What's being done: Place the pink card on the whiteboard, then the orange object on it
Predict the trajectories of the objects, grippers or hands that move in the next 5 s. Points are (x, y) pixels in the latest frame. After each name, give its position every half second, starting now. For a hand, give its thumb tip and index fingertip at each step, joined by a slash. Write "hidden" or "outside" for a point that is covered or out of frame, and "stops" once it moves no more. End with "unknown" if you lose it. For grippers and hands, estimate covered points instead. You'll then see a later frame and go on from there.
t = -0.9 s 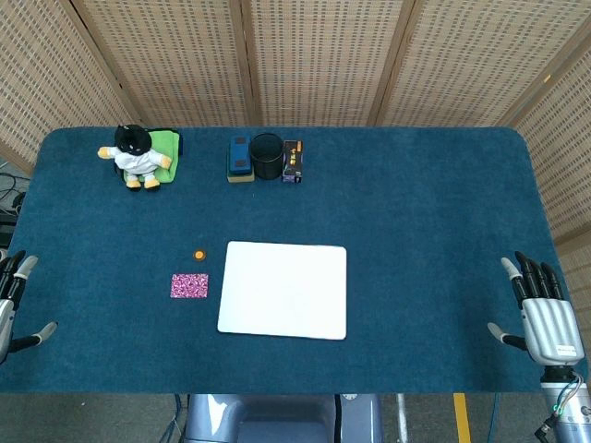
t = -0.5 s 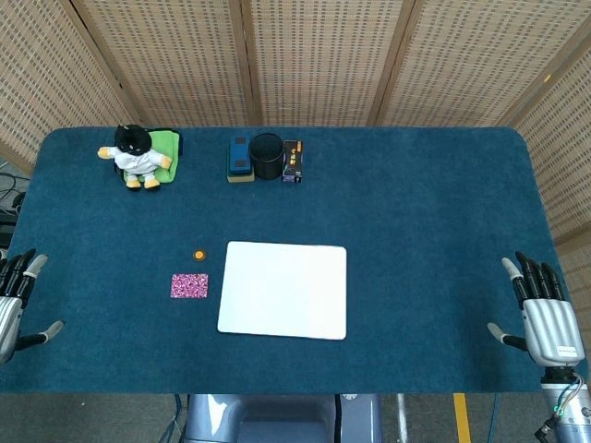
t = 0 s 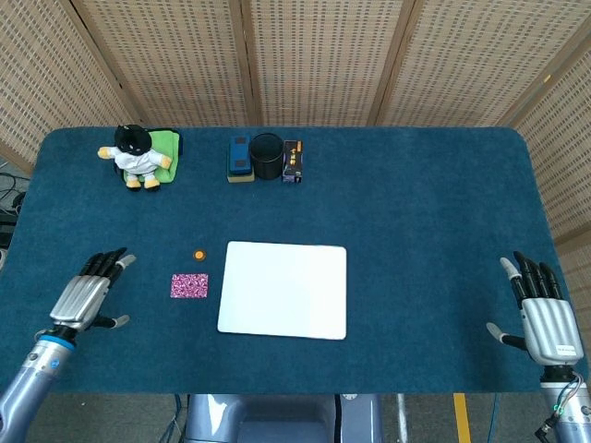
pink patterned card: (189, 286) (189, 286) (189, 286) (189, 286) (189, 286) (190, 280) (213, 280) (256, 287) (267, 288) stops
left robot hand: (127, 317)/(134, 257) (160, 308)/(166, 262) (183, 299)/(188, 265) (186, 299)/(191, 268) (187, 299)/(191, 273) (188, 293)/(192, 266) (210, 293)/(215, 265) (251, 299)/(259, 272) (249, 292)/(262, 249) (211, 271)/(220, 234) (189, 262)/(193, 241)

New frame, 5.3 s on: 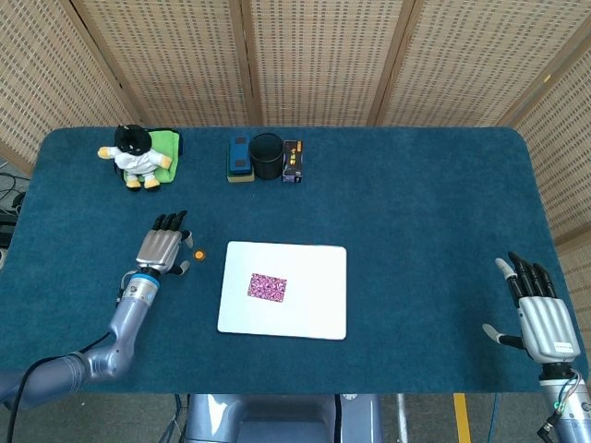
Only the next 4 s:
small round orange object: (199, 255) (199, 255) (199, 255) (199, 255) (199, 255) (202, 253) (230, 267) (264, 286) (267, 285)
left robot hand: (187, 263)/(191, 246) (194, 262)/(197, 246) (198, 262)/(201, 247) (199, 261)/(201, 247) (199, 262)/(201, 248) (201, 261)/(206, 247) (229, 275)/(234, 260) (261, 294)/(268, 280) (262, 296)/(279, 260)

